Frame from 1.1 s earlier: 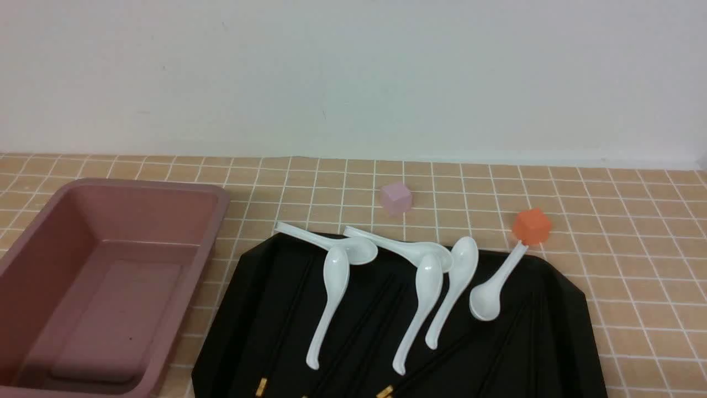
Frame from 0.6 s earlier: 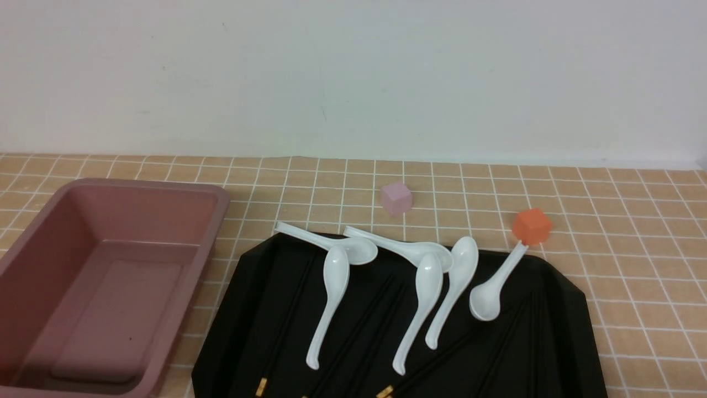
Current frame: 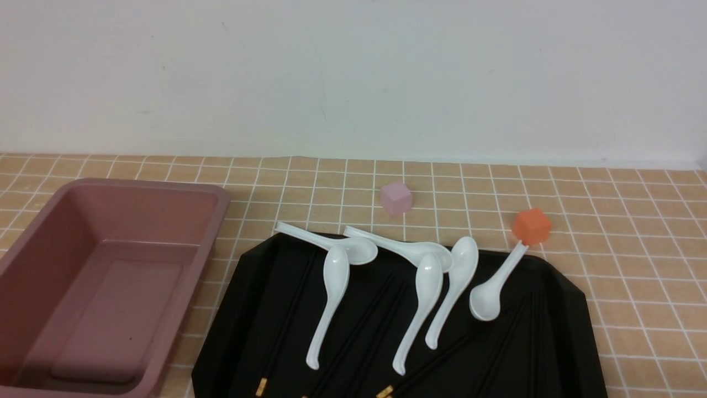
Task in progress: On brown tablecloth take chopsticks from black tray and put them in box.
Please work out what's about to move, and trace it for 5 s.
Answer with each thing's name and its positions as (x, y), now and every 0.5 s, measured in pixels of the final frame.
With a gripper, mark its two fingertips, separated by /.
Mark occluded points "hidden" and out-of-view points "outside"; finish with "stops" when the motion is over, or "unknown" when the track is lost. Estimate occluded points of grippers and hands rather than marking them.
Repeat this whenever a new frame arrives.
black chopstick with gold band: (284, 328) (284, 328) (284, 328) (284, 328) (284, 328) (284, 328) (284, 328) (284, 328) (283, 326) (259, 299) (128, 205)
black chopstick with gold band: (276, 342) (276, 342) (276, 342) (276, 342) (276, 342) (276, 342) (276, 342) (276, 342) (275, 340) (248, 314) (116, 223)
robot's left gripper: outside outside outside outside (103, 384)/(103, 384) (253, 381)/(258, 380) (255, 352)/(287, 355) (258, 358)/(288, 363) (268, 362)/(278, 364) (258, 334)/(269, 335) (87, 228)/(102, 228)

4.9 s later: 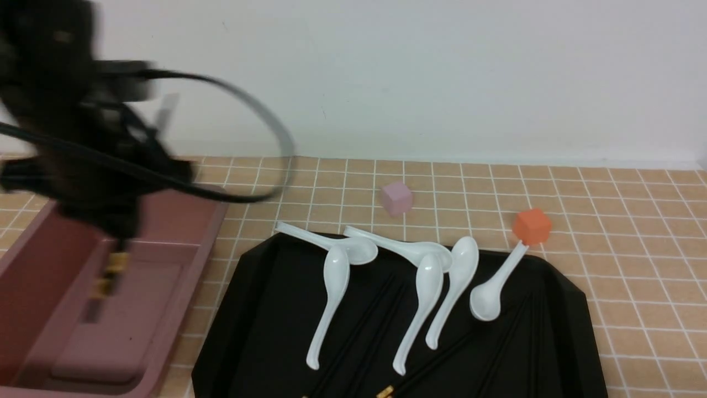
black chopstick with gold band: (138, 199) (61, 243) (83, 277) (106, 311) (110, 317) stops
black chopstick with gold band: (126, 217) (51, 262) (85, 289) (120, 316) (127, 322) stops
robot's left gripper: (127, 226)/(141, 226) (42, 272)/(55, 271) (47, 287)/(79, 285) (52, 270)/(52, 270) (85, 364)/(85, 364) (34, 372)/(34, 372) (2, 342)/(2, 342) outside outside stops

